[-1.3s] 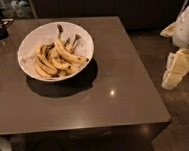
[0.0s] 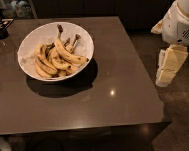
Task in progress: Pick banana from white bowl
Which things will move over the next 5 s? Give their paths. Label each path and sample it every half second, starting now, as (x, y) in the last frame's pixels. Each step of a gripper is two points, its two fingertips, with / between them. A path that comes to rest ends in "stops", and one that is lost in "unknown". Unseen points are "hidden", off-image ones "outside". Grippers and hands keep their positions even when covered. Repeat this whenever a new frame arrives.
robot gripper: (162, 84)/(159, 75) (146, 79)/(144, 70) (125, 70)/(124, 61) (117, 68)/(116, 60) (109, 66)/(109, 58) (101, 63)/(102, 56) (94, 61)/(95, 54) (86, 59)/(87, 52) (80, 58)/(82, 50) (75, 56)/(78, 49) (70, 55)/(73, 47)

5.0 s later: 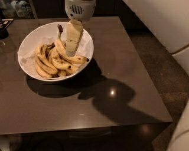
spotted yellow banana: (67, 52) (67, 52) (67, 52) (67, 52) (67, 52) (67, 52) (67, 52) (67, 53) (66, 51) (66, 49) (66, 46)
robot gripper: (70, 55)/(73, 47) (68, 53)/(72, 46) (66, 51)/(70, 45) (63, 53)/(69, 46) (62, 55)/(69, 47) (62, 56)/(69, 48) (63, 57)/(70, 50) (63, 59)/(70, 52) (65, 59)/(69, 53) (65, 57)/(69, 51) (67, 55)/(70, 49)

